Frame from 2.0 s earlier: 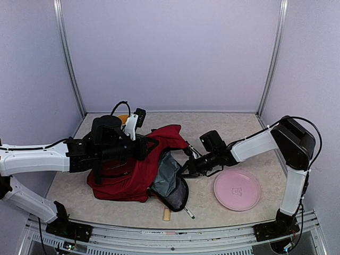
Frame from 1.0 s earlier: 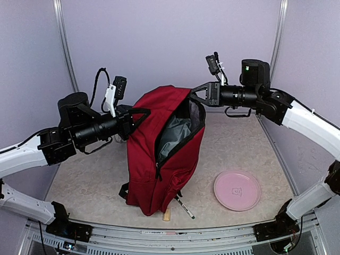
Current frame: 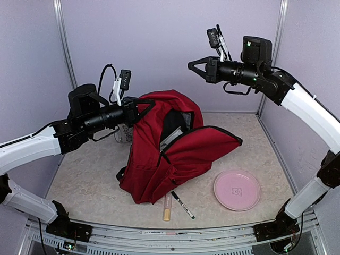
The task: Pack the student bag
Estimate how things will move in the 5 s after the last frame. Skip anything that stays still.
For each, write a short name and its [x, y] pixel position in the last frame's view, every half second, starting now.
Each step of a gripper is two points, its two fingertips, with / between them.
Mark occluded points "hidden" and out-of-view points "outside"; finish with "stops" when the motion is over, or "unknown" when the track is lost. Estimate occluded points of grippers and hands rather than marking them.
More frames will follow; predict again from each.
red backpack: [167, 149] [165, 149] [165, 148] [164, 147] [163, 143] [164, 137] [161, 134] [163, 133] [167, 134] stops
robot's left gripper: [153, 102]/[153, 103] [155, 101]/[155, 101] [155, 101]/[155, 101] [148, 102]/[154, 102] [123, 89]/[140, 93] [135, 131]/[152, 145] [131, 140]/[150, 151] [137, 140]/[156, 151] [153, 144]/[154, 144] [155, 145]/[155, 145] [156, 145]/[156, 146]
robot's right gripper: [189, 66]/[189, 66] [165, 147]/[166, 127] [181, 165]/[185, 147] [182, 148]/[182, 148] [173, 133]/[173, 133] [171, 121]/[171, 121] [169, 118]/[169, 118] [168, 118]/[168, 118] [172, 115]/[172, 115] [189, 93]/[198, 86] [168, 147]/[171, 143]

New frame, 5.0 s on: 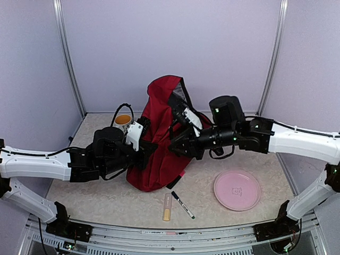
robot's left gripper: [156, 145]/[156, 146] [157, 148]/[158, 148] [157, 148]/[158, 149] [157, 149]/[157, 149] [156, 148]/[157, 149] [156, 148]/[157, 149] [156, 149]/[157, 149] [156, 149]/[157, 149] [157, 149]/[158, 150] [154, 151]/[155, 151] [143, 157]/[144, 159]
robot's right gripper: [168, 147]/[171, 143] [169, 135]/[173, 131] [171, 135]/[171, 135] [175, 146]/[175, 145] [173, 150]/[175, 145] [177, 158]/[181, 145] [168, 142]/[172, 133] [170, 140]/[172, 134] [178, 131]/[178, 131] [191, 111]/[191, 111] [194, 93]/[194, 93]

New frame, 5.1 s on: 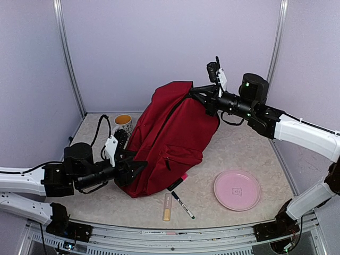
red backpack: [170, 138] [162, 140] [156, 141] [153, 140] [152, 136] [148, 137] [148, 140] [147, 142] [143, 144] [139, 146] [138, 147]
robot's left gripper: [137, 154]/[146, 163] [130, 104]/[149, 119] [152, 109]/[153, 109] [135, 122]/[135, 123] [118, 92]/[135, 110] [147, 89]/[165, 105] [149, 102]/[150, 103] [145, 102]/[146, 103] [139, 94]/[140, 95] [148, 98]/[149, 99] [146, 100]/[154, 106]
robot's right gripper: [191, 91]/[191, 91] [173, 88]/[173, 88] [168, 90]/[168, 90] [200, 96]/[200, 96] [176, 75]/[176, 75] [169, 78]/[169, 78] [192, 96]/[192, 96] [199, 120]/[199, 120] [205, 124]/[214, 126] [176, 143]/[187, 132] [177, 129]/[177, 129]

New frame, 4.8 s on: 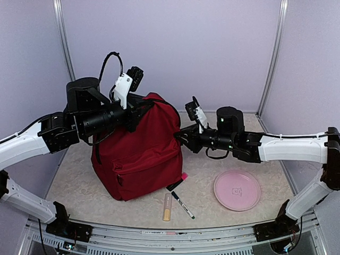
red backpack: [138, 147] [139, 146] [142, 138] [143, 138] [146, 141] stops
robot's left gripper: [152, 101]/[153, 102] [124, 109]/[146, 119] [106, 152]/[127, 158] [102, 150]/[120, 149] [133, 162]/[133, 162] [137, 166]/[138, 166] [138, 166]/[138, 166] [138, 165]/[138, 166] [134, 168]/[135, 168] [132, 166]/[132, 167] [131, 165]/[132, 166]
robot's right gripper: [174, 135]/[176, 134] [179, 122]/[179, 122] [184, 120]/[184, 120] [183, 122]/[183, 122] [179, 111]/[182, 110] [189, 129]/[194, 122] [155, 187]/[159, 177] [152, 171]/[152, 171] [192, 136]/[192, 136] [191, 146]/[196, 138] [175, 168]/[174, 153]

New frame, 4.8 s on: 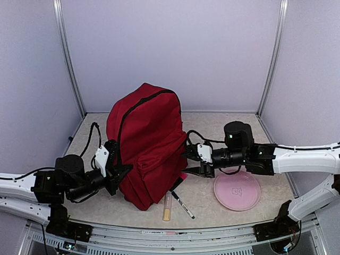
red backpack: [147, 143] [148, 143] [148, 143] [148, 143] [148, 143] [151, 142] [157, 141] stops
white marker with black cap: [183, 205] [183, 205] [183, 205] [183, 205] [183, 205] [183, 205] [183, 205] [183, 205] [182, 205] [186, 207] [183, 195]
pale orange highlighter: [167, 207] [167, 207] [167, 207] [167, 207] [167, 207] [167, 207] [167, 207] [167, 207] [165, 209] [162, 213] [160, 216]
robot's left gripper: [131, 165]/[132, 166] [133, 165]/[133, 165] [133, 164]/[134, 165] [133, 164]/[134, 165] [133, 164]/[134, 165] [132, 159]/[135, 162] [134, 157]/[135, 157] [133, 157]/[134, 158] [133, 157]/[134, 158] [133, 157]/[133, 158] [131, 155]/[131, 156]
robot's right gripper: [181, 170]/[181, 155] [169, 162]/[167, 146] [179, 164]/[177, 149] [178, 168]/[175, 155] [167, 159]/[164, 144] [170, 168]/[170, 167] [180, 172]/[180, 171] [174, 177]/[178, 168] [180, 210]/[187, 203] [187, 206]/[187, 206] [187, 199]/[187, 199]

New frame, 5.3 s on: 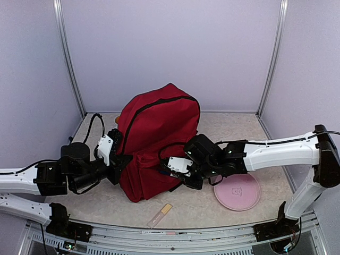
red backpack: [157, 140] [154, 139] [149, 138] [150, 139] [151, 139] [152, 140] [152, 140] [150, 139] stops
robot's left gripper: [131, 156]/[132, 156] [133, 157]/[134, 157] [135, 157]/[136, 158] [137, 159]/[137, 160] [135, 158]/[136, 159] [132, 158]/[133, 159] [134, 158]/[135, 159] [131, 156]/[132, 157] [127, 151]/[127, 152] stops
robot's right gripper: [180, 177]/[180, 177] [173, 155]/[173, 155] [170, 142]/[170, 142] [168, 135]/[168, 135] [162, 150]/[162, 150] [161, 168]/[161, 168] [151, 159]/[151, 159] [158, 151]/[154, 130] [171, 176]/[177, 151] [156, 234]/[157, 224] [160, 235]/[160, 228]

